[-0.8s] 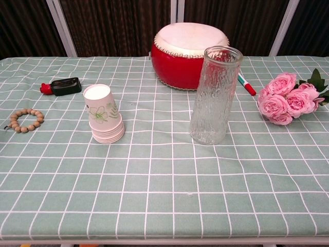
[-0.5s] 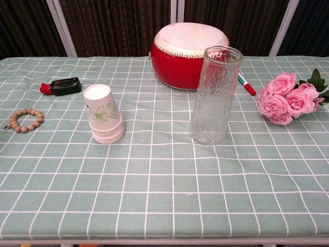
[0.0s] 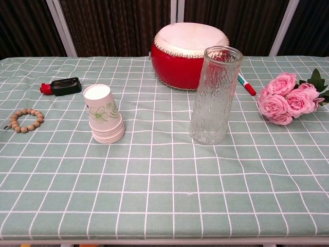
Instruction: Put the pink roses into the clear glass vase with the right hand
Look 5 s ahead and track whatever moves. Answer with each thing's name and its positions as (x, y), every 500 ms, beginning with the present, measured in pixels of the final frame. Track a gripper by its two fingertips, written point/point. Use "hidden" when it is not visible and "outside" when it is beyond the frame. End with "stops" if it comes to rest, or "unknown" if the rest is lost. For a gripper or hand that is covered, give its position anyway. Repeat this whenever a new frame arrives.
pink rose bouquet: (295, 98) (295, 98) (295, 98) (295, 98) (293, 97) (296, 82) (299, 69) hidden hidden (254, 10) (250, 15)
right gripper: outside outside (304, 66)/(328, 109) (290, 74)/(312, 118) (277, 74)/(299, 113) (282, 67)/(296, 101) (286, 61)/(293, 91) outside outside outside outside

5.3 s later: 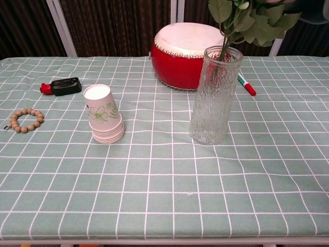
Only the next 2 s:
pink rose bouquet: (246, 22) (228, 32) (229, 38) (231, 40) (234, 41)
right gripper: (240, 0)/(242, 0) (217, 1)/(214, 4) (225, 7)/(224, 20) (253, 11)/(258, 42) (310, 22)/(318, 55)

